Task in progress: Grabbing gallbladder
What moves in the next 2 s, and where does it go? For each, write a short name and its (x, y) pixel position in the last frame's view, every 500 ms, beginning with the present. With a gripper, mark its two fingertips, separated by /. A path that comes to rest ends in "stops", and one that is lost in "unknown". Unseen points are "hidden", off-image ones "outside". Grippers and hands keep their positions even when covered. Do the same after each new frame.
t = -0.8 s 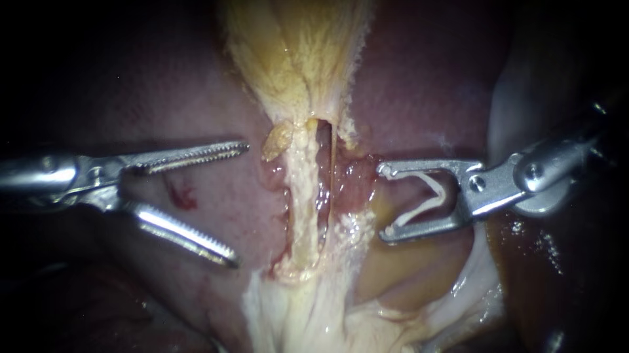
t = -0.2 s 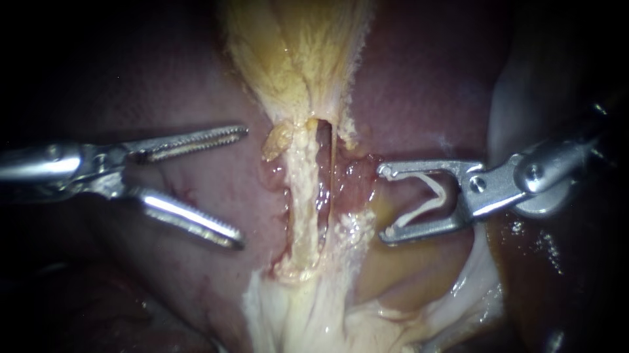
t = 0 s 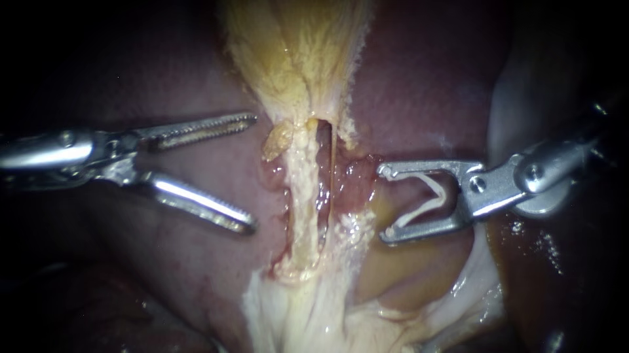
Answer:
left gripper: (257, 118)/(254, 230) (281, 107)/(285, 203) (292, 126)/(292, 156) (284, 124)/(283, 138) (247, 105)/(245, 121)

